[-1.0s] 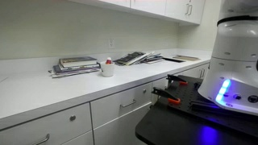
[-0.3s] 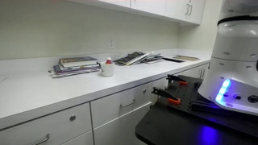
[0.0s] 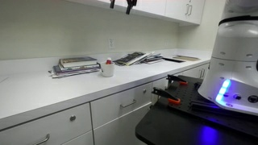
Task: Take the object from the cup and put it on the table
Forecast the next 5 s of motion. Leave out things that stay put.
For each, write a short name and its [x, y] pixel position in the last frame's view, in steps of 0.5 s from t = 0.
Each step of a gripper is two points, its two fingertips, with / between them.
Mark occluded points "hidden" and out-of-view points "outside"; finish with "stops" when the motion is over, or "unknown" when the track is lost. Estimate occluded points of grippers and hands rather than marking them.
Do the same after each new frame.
red, yellow and white glue stick: [108, 66] [108, 66] [108, 66] [108, 66] [107, 66] [105, 63] [103, 49] [117, 45] [127, 48] [136, 52] [143, 56]
gripper: [126, 14]/[112, 9] [122, 41]/[108, 39] [117, 52]/[104, 50] [114, 57]/[101, 56] [110, 60]/[104, 60] [108, 59]/[104, 59] [104, 46]/[99, 46] [117, 41]/[112, 41] [140, 51]/[135, 51] [148, 52]/[144, 52] [145, 52]/[142, 52]

